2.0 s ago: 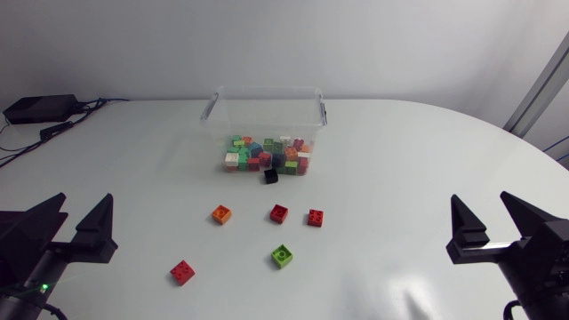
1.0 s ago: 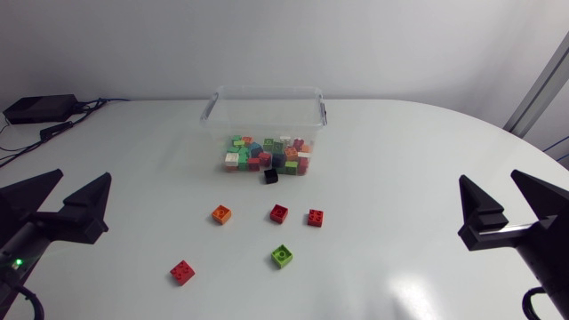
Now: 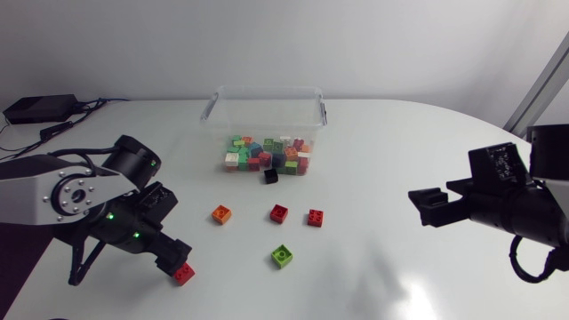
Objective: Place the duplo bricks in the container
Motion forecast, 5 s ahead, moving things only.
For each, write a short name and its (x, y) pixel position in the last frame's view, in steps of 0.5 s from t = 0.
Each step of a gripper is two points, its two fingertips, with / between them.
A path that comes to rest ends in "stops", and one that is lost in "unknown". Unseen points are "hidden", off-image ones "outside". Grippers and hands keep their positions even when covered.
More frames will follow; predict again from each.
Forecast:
red duplo brick: (182, 272) hidden (182, 272) (189, 233) (195, 195) (204, 155) (222, 114) (238, 105) (261, 155) stops
red duplo brick: (316, 218) (316, 218) (316, 218) (316, 218) (316, 218) (317, 216) (320, 205) (313, 179) (304, 141) (288, 98) (279, 88)
robot's left gripper: (155, 245)/(186, 267) (165, 266)/(188, 292) (176, 270)/(185, 281) (177, 264)/(184, 274) (189, 207)/(196, 216) (203, 162)/(211, 169) (223, 119)/(232, 123) (230, 96)/(240, 98) (215, 96)/(241, 100) (196, 152)/(221, 169) (196, 200)/(216, 223)
robot's right gripper: (403, 201)/(443, 191) (382, 234)/(412, 210) (363, 235)/(389, 210) (326, 240)/(342, 212) (314, 237)/(325, 209) (313, 229)/(318, 216) (319, 215)/(323, 206) (308, 192)/(313, 182) (298, 148)/(305, 139) (281, 96)/(290, 89) (273, 96)/(282, 90)

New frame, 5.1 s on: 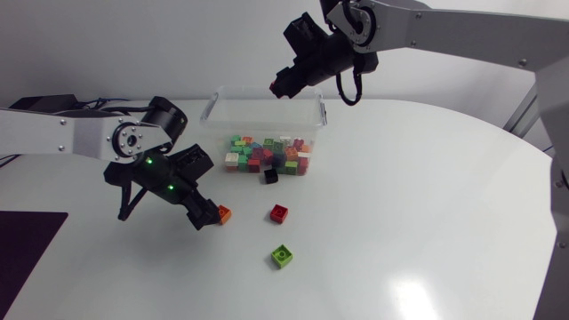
red duplo brick: (277, 88) (279, 145) (279, 149) (279, 149) (279, 149) hidden hidden hidden (279, 149) stops
orange duplo brick: (221, 214) (221, 214) (221, 214) (221, 214) (219, 198) (208, 156) (212, 129) (226, 114) (241, 98) (249, 108) (254, 135)
lime green duplo brick: (282, 256) (282, 256) (282, 256) (282, 256) (282, 256) (282, 256) (289, 242) (301, 219) (313, 195) (314, 163) (309, 126)
robot's left gripper: (200, 203)/(219, 227) (205, 211)/(223, 236) (207, 211)/(228, 231) (216, 216)/(226, 225) (214, 200)/(222, 206) (201, 165)/(211, 171) (198, 115)/(209, 120) (218, 87)/(229, 90) (239, 78)/(249, 81) (230, 90)/(258, 97) (224, 123)/(255, 137)
robot's right gripper: (272, 96)/(281, 91) (268, 103)/(288, 91) (287, 123)/(315, 103) (313, 214)/(337, 184) (296, 258)/(318, 228) (273, 262)/(295, 234) (276, 274)/(295, 250) (284, 264)/(293, 253) (310, 211)/(319, 202) (317, 165)/(326, 158) (305, 132)/(315, 126)

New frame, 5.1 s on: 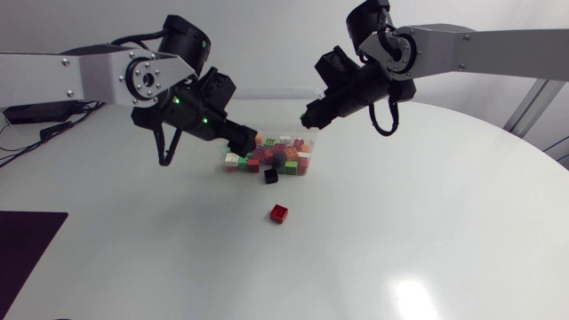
lime green duplo brick: (309, 118) (297, 101) (287, 128) hidden hidden hidden (290, 141) (290, 141) (290, 141) (290, 141) hidden
dark red duplo brick: (279, 213) (279, 213) (279, 213) (277, 212) (274, 210) (254, 206) (234, 201) (219, 195) (205, 189) (195, 175) (193, 160)
robot's left gripper: (226, 137)/(256, 152) (238, 172)/(266, 191) (250, 196)/(278, 215) (261, 206)/(288, 223) (269, 210)/(282, 218) (250, 217)/(260, 222) (227, 196)/(238, 200) (209, 186)/(220, 190) (197, 181)/(208, 185) (194, 180)/(205, 183) (192, 143)/(203, 146)
robot's right gripper: (303, 129)/(312, 123) (291, 105)/(300, 100) (313, 102)/(340, 91) (336, 150)/(365, 140) (335, 181)/(364, 168) (307, 201)/(335, 182) (283, 211)/(309, 192) (263, 198)/(290, 184) (259, 191)/(285, 181) (263, 185)/(282, 180) (276, 191)/(286, 188)

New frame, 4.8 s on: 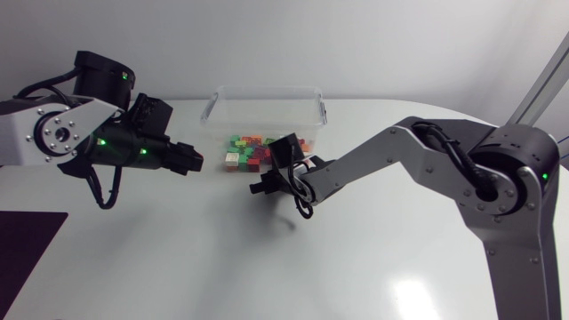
dark red duplo brick: (193, 160) hidden hidden hidden (251, 146) stops
robot's left gripper: (192, 162)/(203, 166) (201, 107)/(213, 110) (228, 100)/(238, 102) (220, 110)/(247, 116) (198, 93)/(232, 100) (179, 112)/(215, 121) (152, 140)/(189, 153) (115, 154)/(158, 170) (80, 166)/(129, 180) (40, 175)/(98, 189) (51, 184)/(107, 194)
robot's right gripper: (270, 183)/(281, 180) (279, 176)/(291, 172) (289, 146)/(301, 142) (296, 89)/(310, 87) (284, 90)/(296, 88) (259, 110)/(283, 104) (280, 104)/(316, 94) (351, 115)/(393, 107) (422, 134)/(472, 127) (457, 154)/(513, 150) (458, 176)/(515, 172)

